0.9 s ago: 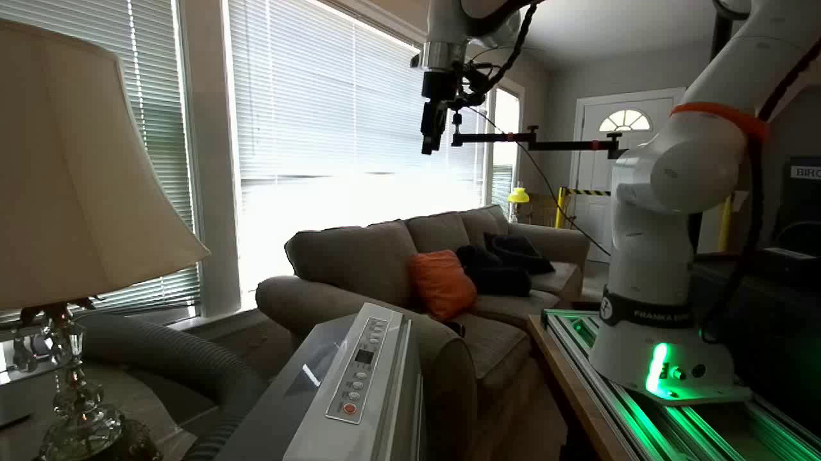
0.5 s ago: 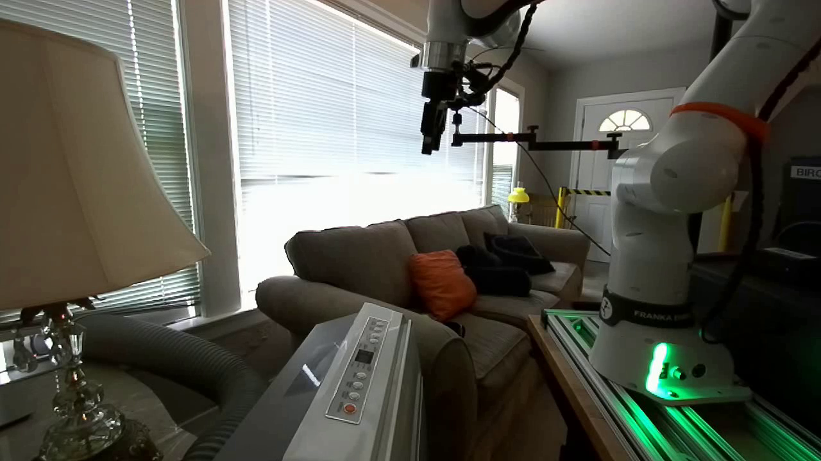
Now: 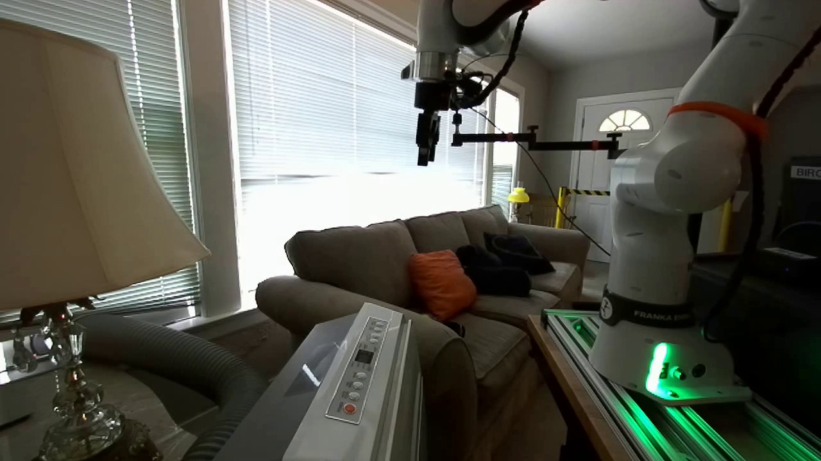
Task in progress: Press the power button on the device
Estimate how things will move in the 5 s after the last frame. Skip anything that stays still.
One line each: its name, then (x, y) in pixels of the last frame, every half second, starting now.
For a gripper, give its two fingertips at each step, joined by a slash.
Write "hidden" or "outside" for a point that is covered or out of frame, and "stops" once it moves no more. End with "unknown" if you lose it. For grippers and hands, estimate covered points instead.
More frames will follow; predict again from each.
gripper: (429, 161)/(423, 166) (403, 201)/(399, 208) (393, 241)/(392, 245) (395, 276)/(395, 276) (405, 291)/(405, 291) (402, 295)/(402, 295) (394, 305)/(394, 305) (389, 317)/(389, 318) (385, 325)/(384, 326) stops

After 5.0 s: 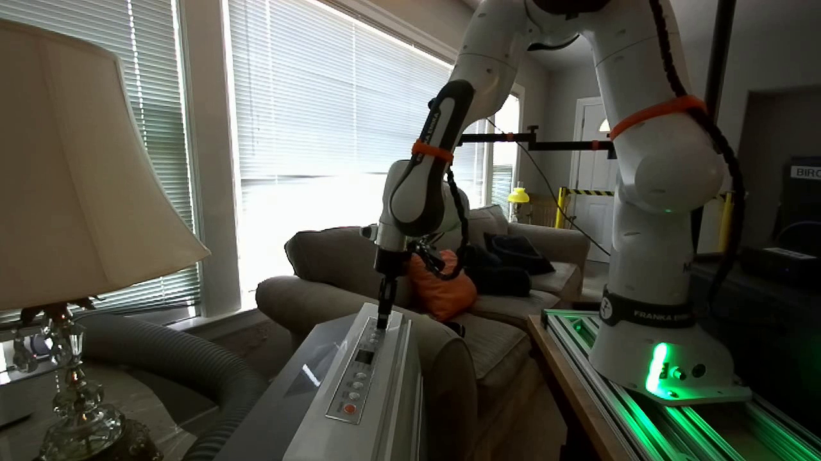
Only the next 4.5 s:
gripper: (381, 327)/(381, 327) (381, 328)/(381, 328) (381, 328)/(381, 328) (380, 328)/(380, 328) (379, 319)/(379, 319) (408, 274)/(408, 281) (435, 234)/(433, 245) (446, 209)/(445, 216) (446, 208)/(445, 215) unknown

